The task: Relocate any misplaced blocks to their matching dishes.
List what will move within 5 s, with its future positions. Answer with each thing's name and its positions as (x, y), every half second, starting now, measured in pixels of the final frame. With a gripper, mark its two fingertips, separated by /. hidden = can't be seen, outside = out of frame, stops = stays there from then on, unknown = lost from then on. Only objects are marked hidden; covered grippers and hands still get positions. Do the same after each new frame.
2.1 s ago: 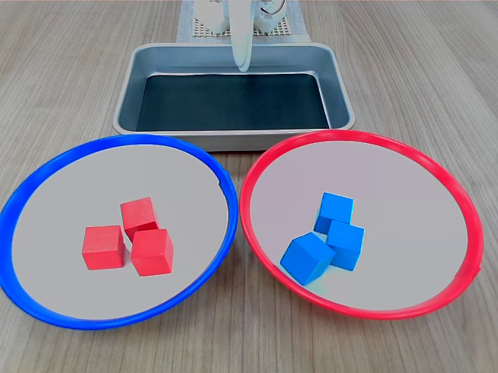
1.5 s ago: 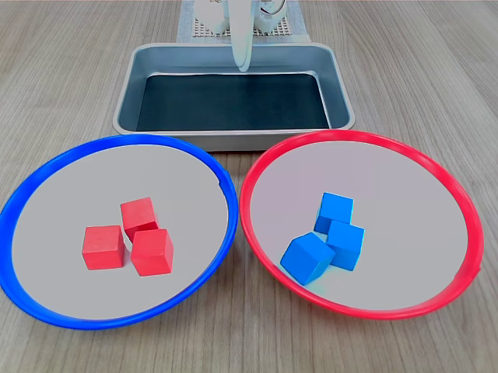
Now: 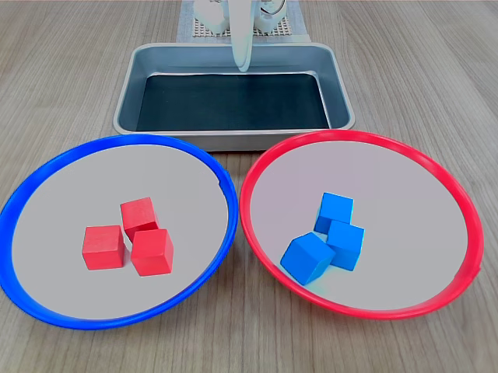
blue cube: (334, 213) (334, 213) (334, 213) (334, 213) (334, 213) (332, 211) (316, 192) (247, 137) (174, 185) (166, 223) (163, 238)
red cube: (139, 219) (139, 219) (139, 219) (139, 219) (139, 219) (139, 219) (139, 219) (139, 219) (138, 220) (130, 221) (127, 222)
red cube: (103, 247) (103, 247) (103, 247) (103, 247) (103, 247) (103, 247) (103, 247) (103, 247) (102, 247) (95, 248) (93, 248)
red cube: (152, 252) (152, 252) (152, 252) (152, 252) (152, 252) (152, 252) (152, 252) (152, 252) (149, 253) (135, 261) (129, 263)
white robot gripper: (240, 67)/(244, 71) (254, 109)/(284, 113) (268, 151)/(323, 156) (282, 184)/(351, 190) (296, 207)/(361, 209) (306, 219)/(362, 220) (294, 201)/(340, 204) (225, 146)/(270, 161) (161, 172)/(195, 208) (142, 167)/(188, 192) (125, 174)/(182, 189)

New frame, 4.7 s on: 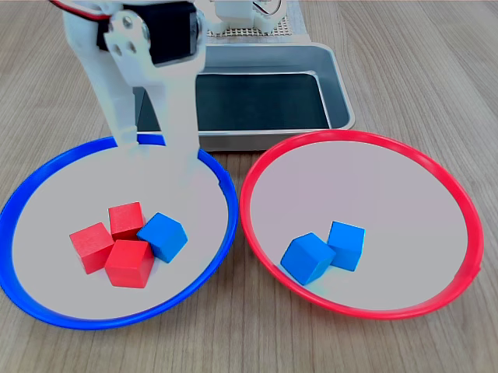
blue cube: (163, 238) (163, 238) (163, 238) (162, 238) (160, 243) (160, 248) stops
blue cube: (345, 246) (345, 246) (345, 246) (345, 246) (345, 246) (345, 246) (345, 246) (345, 246) (346, 246) (351, 251) (356, 255)
red cube: (127, 222) (127, 222) (127, 222) (127, 222) (128, 224) (121, 224) (126, 204) (183, 164) (308, 162) (331, 187) (355, 211)
red cube: (129, 263) (129, 263) (129, 263) (129, 264) (126, 269) (123, 274) stops
white robot gripper: (134, 165)/(185, 185) (119, 180)/(180, 192) (105, 195)/(175, 199) (94, 210)/(172, 207) (91, 222)/(166, 217) (85, 227)/(146, 226) (103, 212)/(150, 218) (160, 180)/(209, 188) (283, 176)/(336, 182) (297, 183)/(360, 189) (312, 190)/(385, 196)

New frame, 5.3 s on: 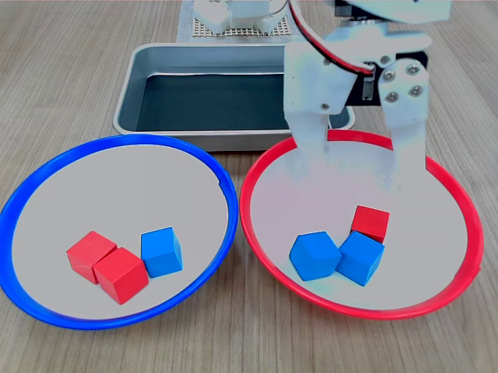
blue cube: (360, 258) (360, 258) (360, 258) (360, 258) (345, 247) (363, 223) (306, 182) (148, 153) (134, 192) (118, 223) (118, 223)
blue cube: (315, 256) (315, 256) (315, 256) (320, 265) (322, 267) stops
white robot gripper: (321, 194)/(399, 200) (324, 206)/(398, 220) (327, 232)/(394, 249) (320, 239)/(387, 270) (319, 241)/(367, 273) (337, 227)/(386, 249) (279, 193)/(330, 207) (126, 164)/(168, 179) (116, 192)/(163, 208) (111, 187)/(165, 211) (82, 179)/(114, 207)

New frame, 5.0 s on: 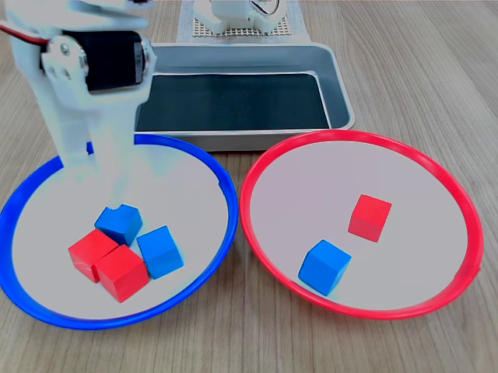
blue cube: (160, 252) (160, 252) (160, 252) (160, 252) (160, 256) (170, 262) (160, 257) stops
blue cube: (118, 223) (118, 223) (118, 223) (118, 223) (118, 223) (121, 225) (121, 225) (124, 226) (128, 220) (130, 216) (130, 216)
red cube: (93, 255) (93, 255) (93, 255) (93, 255) (93, 255) (93, 255) (91, 251) (79, 246) (114, 220) (195, 199) (319, 198)
red cube: (122, 273) (122, 273) (122, 273) (122, 273) (122, 273) (119, 273) (102, 281) (103, 278) (113, 262) (120, 252) (120, 252)
white robot gripper: (82, 179)/(114, 207) (91, 185)/(128, 213) (100, 190)/(142, 218) (98, 202)/(137, 228) (93, 219)/(135, 246) (95, 225)/(140, 253) (75, 235)/(121, 260) (65, 235)/(98, 257) (95, 208)/(133, 234) (172, 190)/(215, 214) (287, 187)/(339, 204)

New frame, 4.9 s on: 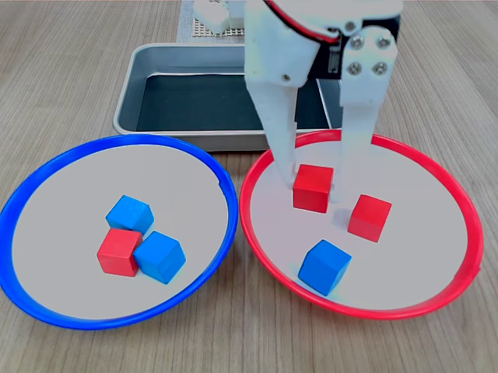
blue cube: (160, 257) (160, 257) (160, 257) (160, 257) (160, 257) (160, 257) (160, 257) (160, 257) (158, 258) (151, 261) (149, 263)
blue cube: (324, 267) (328, 264) (328, 264) (328, 264) (308, 242) (314, 239) (304, 229) (231, 186) (164, 192) (161, 219) (160, 230)
red cube: (313, 188) (337, 229) (336, 231) (336, 231) (338, 225) stops
white robot gripper: (289, 186)/(338, 202) (281, 195)/(349, 215) (296, 217)/(381, 241) (289, 253)/(360, 281) (282, 253)/(326, 273) (288, 250)/(332, 269) (278, 243)/(325, 261) (204, 201)/(252, 216) (141, 202)/(182, 218) (144, 215)/(195, 233) (111, 229)/(166, 249)

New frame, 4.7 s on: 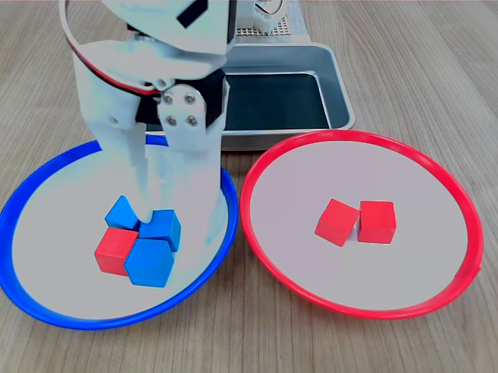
blue cube: (149, 263) (149, 263) (149, 263) (149, 263) (155, 249) (162, 230) (163, 224) stops
blue cube: (128, 216) (128, 216) (128, 216) (128, 216) (126, 214) (129, 207) (133, 204) (129, 204) stops
blue cube: (160, 230) (160, 230) (160, 230) (160, 230) (163, 217) (161, 201) (159, 196) stops
red cube: (117, 251) (117, 251) (117, 251) (117, 251) (119, 250) (125, 249) (133, 248) (219, 206) (307, 226) (337, 257) (347, 257)
white robot gripper: (146, 221)/(201, 239) (89, 234)/(143, 256) (56, 249)/(114, 275) (68, 254)/(128, 288) (90, 251)/(152, 281) (105, 242)/(168, 265) (116, 240)/(165, 263) (198, 206)/(246, 223) (282, 229)/(334, 239) (310, 254)/(374, 261) (311, 228)/(383, 234)

